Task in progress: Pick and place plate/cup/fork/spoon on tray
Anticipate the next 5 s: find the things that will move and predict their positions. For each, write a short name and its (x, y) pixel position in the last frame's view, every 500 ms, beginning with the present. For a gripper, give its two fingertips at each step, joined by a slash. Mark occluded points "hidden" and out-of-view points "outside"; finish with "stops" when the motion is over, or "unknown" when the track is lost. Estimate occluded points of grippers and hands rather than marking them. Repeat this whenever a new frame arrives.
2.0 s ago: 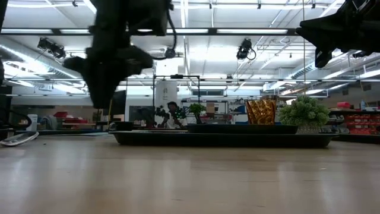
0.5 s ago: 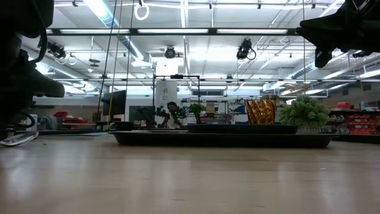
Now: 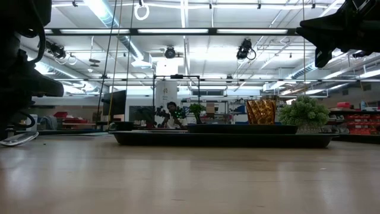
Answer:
metal spoon with wooden handle: (14, 140) (20, 140) (70, 118) (135, 113) (160, 127) hidden hidden hidden hidden hidden hidden
robot's left gripper: outside outside (57, 123)/(63, 122) (146, 105)/(150, 104) (158, 131)/(162, 129) (155, 135)/(160, 134) (173, 122)/(180, 122) (223, 73)/(230, 71) (233, 28)/(235, 24) (180, 44)/(173, 41) (148, 27)/(137, 22)

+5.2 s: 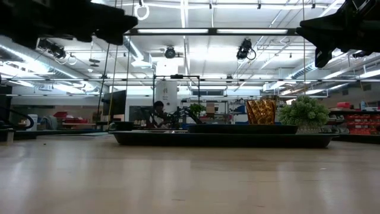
robot's left gripper: (139, 20)/(126, 14) (99, 43)/(83, 37) (97, 43)/(81, 36) (91, 48)/(75, 40) (82, 56)/(66, 46) (87, 48)/(73, 39) (87, 45)/(74, 35) stops
robot's right gripper: (299, 25)/(296, 30) (299, 25)/(296, 30) (299, 25)/(296, 30) (299, 25)/(296, 30) (299, 25)/(296, 30) (299, 25)/(296, 30) (299, 25)/(296, 30) (299, 25)/(296, 30) (296, 39)/(294, 44) (291, 54)/(291, 59) (290, 56)/(290, 61)

